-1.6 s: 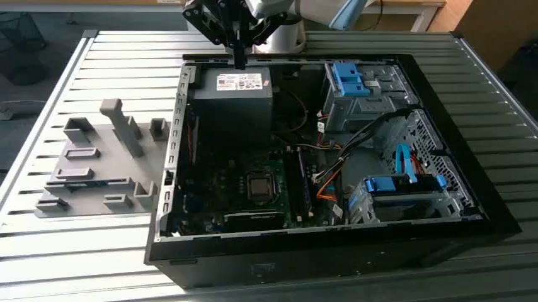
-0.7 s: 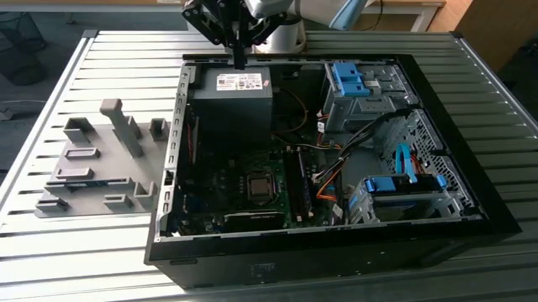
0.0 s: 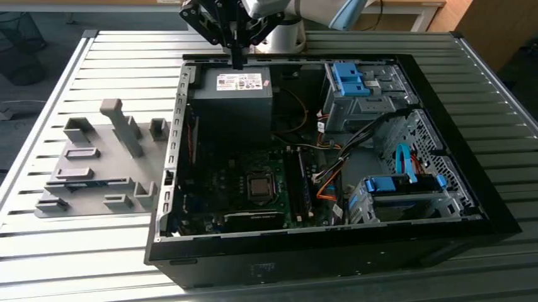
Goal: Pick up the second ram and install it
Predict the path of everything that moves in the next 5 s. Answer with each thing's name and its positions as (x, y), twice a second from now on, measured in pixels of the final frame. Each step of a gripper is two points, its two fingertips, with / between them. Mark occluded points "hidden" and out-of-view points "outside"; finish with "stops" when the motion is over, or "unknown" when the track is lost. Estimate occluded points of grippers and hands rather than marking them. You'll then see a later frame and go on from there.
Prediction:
gripper: (238, 71)/(237, 71) (236, 71)/(236, 71) (235, 71)/(235, 71) (234, 72)/(233, 72) (233, 72)/(232, 72) (232, 72)/(231, 72) (231, 72)/(230, 72) (229, 72)/(228, 72) (227, 72)/(226, 72) (225, 72)/(224, 72) (222, 72)/(222, 72)

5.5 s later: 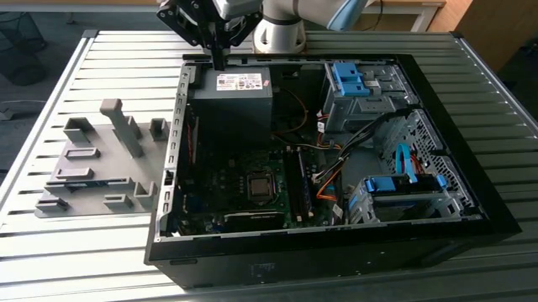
gripper: (220, 73)/(219, 73) (218, 73)/(217, 73) (215, 73)/(215, 73) (213, 73)/(213, 73) (211, 73)/(210, 73) (208, 73)/(208, 73) (205, 73)/(205, 73) (203, 74)/(202, 74) (200, 74)/(200, 74) (198, 74)/(198, 74) (196, 74)/(196, 74)

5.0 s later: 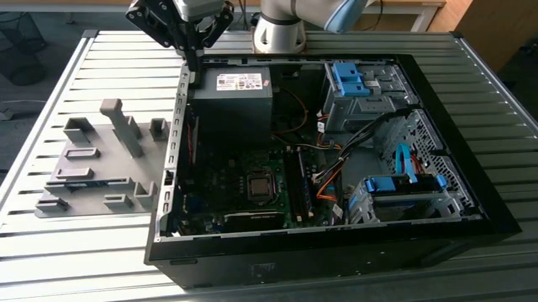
gripper: (196, 74)/(196, 74) (194, 74)/(194, 74) (192, 75)/(192, 75) (190, 75)/(190, 75) (188, 75)/(188, 75) (186, 75)/(186, 75) (184, 75)/(184, 75) (182, 76)/(182, 76) (180, 76)/(180, 76) (177, 76)/(176, 76) (173, 77)/(173, 77)

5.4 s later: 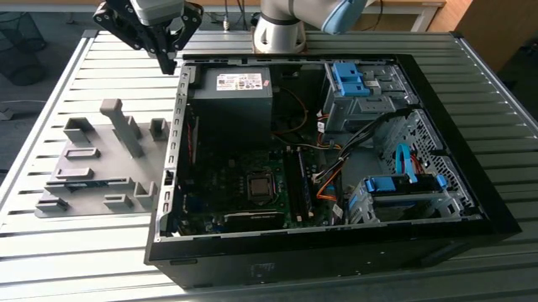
gripper: (170, 77)/(170, 77) (167, 77)/(167, 77) (165, 77)/(164, 77) (163, 78)/(162, 78) (161, 78)/(160, 78) (159, 78)/(158, 78) (157, 79)/(156, 79) (154, 79)/(154, 79) (152, 79)/(152, 79) (150, 79)/(150, 79) (148, 80)/(148, 80)

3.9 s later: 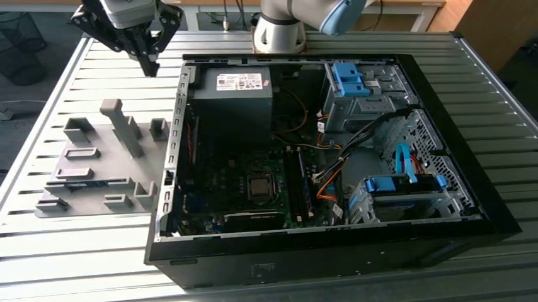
gripper: (153, 79)/(152, 79) (150, 79)/(150, 79) (148, 80)/(148, 80) (147, 80)/(147, 80) (146, 80)/(146, 80) (145, 80)/(145, 80) (143, 80)/(142, 80) (139, 80)/(139, 80) (136, 80)/(136, 80) (133, 80)/(133, 80) (129, 80)/(129, 80)

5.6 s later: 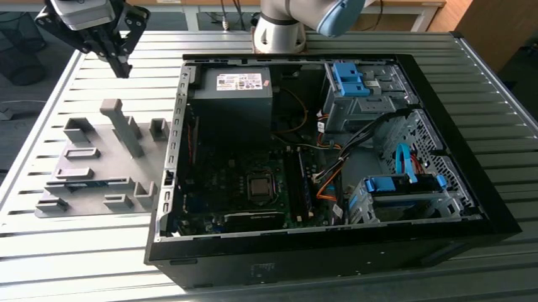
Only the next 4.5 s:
gripper: (125, 81)/(125, 81) (121, 81)/(121, 81) (117, 81)/(117, 81) (113, 81)/(113, 81) (109, 81)/(109, 81) (105, 81)/(105, 81) (100, 82)/(100, 82) (95, 82)/(95, 82) (91, 82)/(91, 82) (87, 82)/(86, 82)

